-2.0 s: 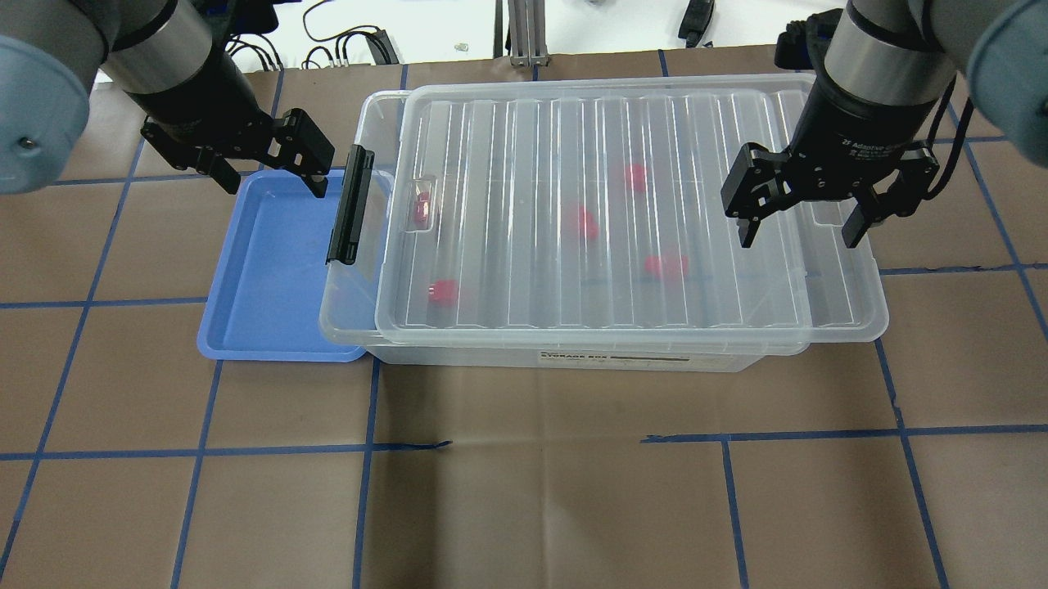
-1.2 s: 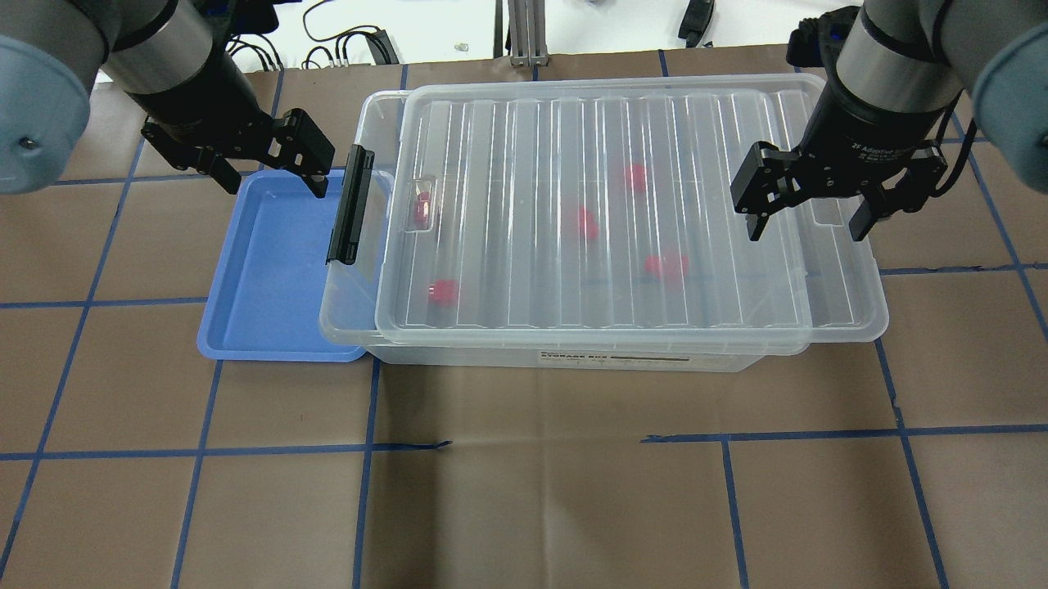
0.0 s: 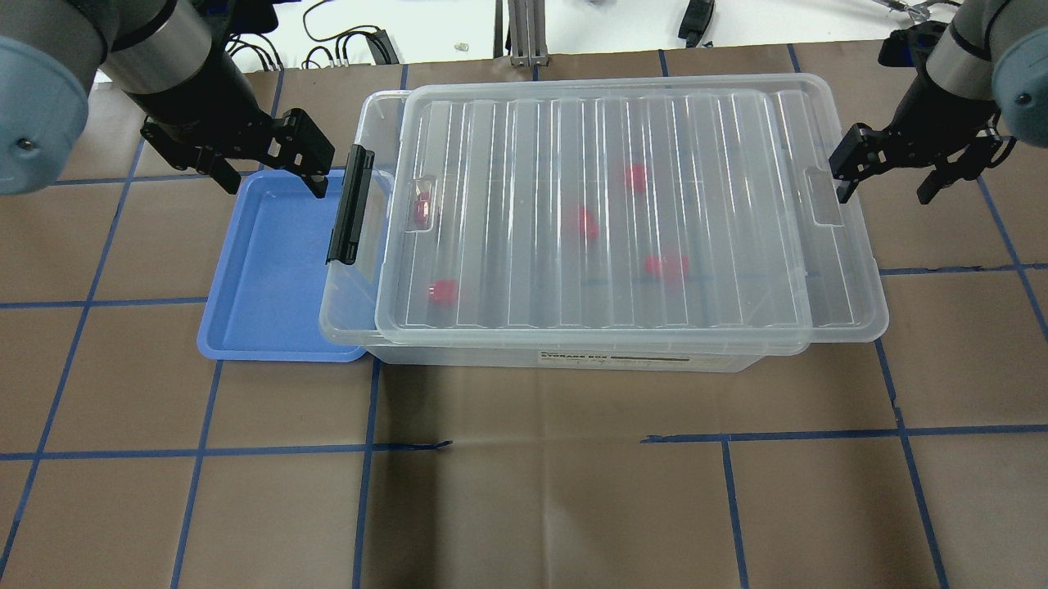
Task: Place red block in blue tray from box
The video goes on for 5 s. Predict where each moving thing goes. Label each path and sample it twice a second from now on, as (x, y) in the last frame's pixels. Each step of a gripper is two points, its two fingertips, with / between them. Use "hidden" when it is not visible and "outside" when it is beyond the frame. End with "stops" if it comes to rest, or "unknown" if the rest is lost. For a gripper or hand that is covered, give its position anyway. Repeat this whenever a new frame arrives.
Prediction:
clear plastic box lid: (624, 206) (624, 206) (629, 206) (646, 206) (689, 208) (725, 209) stops
robot's left gripper: (242, 188)/(321, 191) (246, 187)/(322, 197) (257, 171)/(317, 206) (278, 167)/(312, 222) (293, 173)/(296, 237) (316, 179)/(298, 241) (400, 182)/(383, 240) (430, 201)/(415, 255) (432, 234)/(419, 286) (439, 255)/(426, 304) (441, 271)/(433, 305)
robot's right gripper: (844, 198)/(919, 200) (850, 225)/(924, 228) (851, 232)/(922, 228) (872, 231)/(943, 221) (919, 235)/(992, 226) (968, 240)/(1043, 229) (992, 198)/outside (889, 154)/(986, 161) (745, 174)/(841, 187) (737, 179)/(833, 185) (747, 174)/(843, 179)

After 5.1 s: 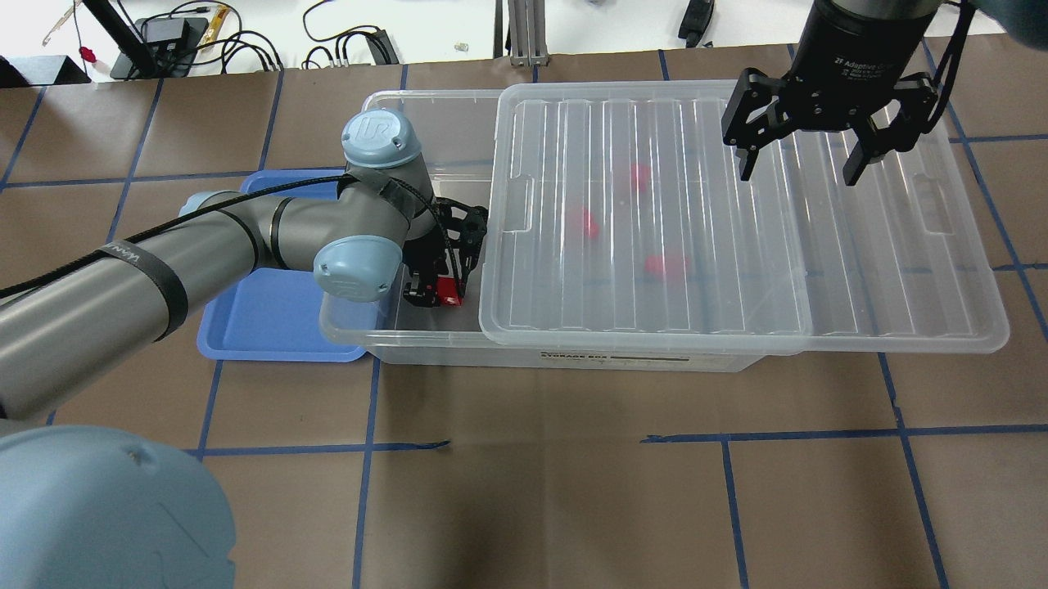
clear plastic box lid: (727, 209) (727, 209) (727, 209) (727, 209) (727, 209) (727, 209) (727, 209) (710, 208) (674, 209) (646, 209) (629, 208)
red block: (442, 291) (437, 265) (407, 226) (339, 206) (253, 215) (289, 256) (302, 266) stops
robot's left gripper: (441, 273)/(433, 303) (434, 261)/(430, 279) (408, 216)/(404, 236) (313, 198)/(309, 219) (243, 210)/(238, 231) (282, 250)/(277, 268) (297, 261)/(293, 279) (299, 261)/(294, 281) (286, 217)/(275, 266) (241, 175)/(230, 232) (228, 167)/(220, 230)
robot's right gripper: (747, 174)/(843, 179) (746, 175)/(842, 180) (748, 165)/(844, 171) (837, 146)/(937, 153) (1007, 144)/outside outside (1016, 244)/outside (971, 245)/outside (925, 245)/(1001, 249) (877, 241)/(949, 241) (864, 226)/(937, 223)

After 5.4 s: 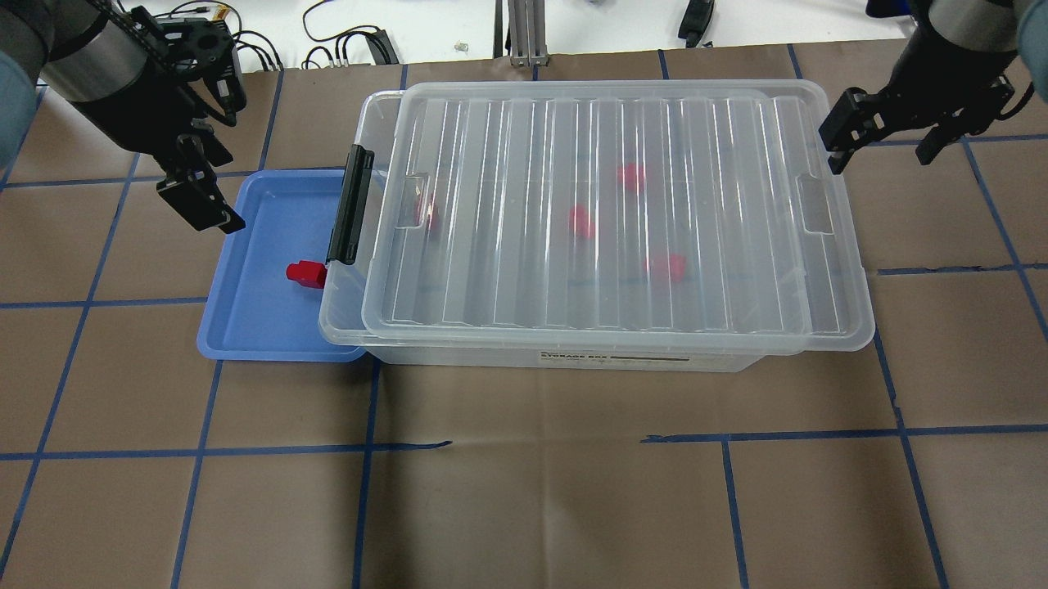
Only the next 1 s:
robot's left gripper: (228, 167)/(240, 228) (262, 168)/(312, 210) (263, 178)/(341, 180)
robot's right gripper: (835, 170)/(916, 163) (745, 155)/(834, 151) (740, 184)/(831, 180)

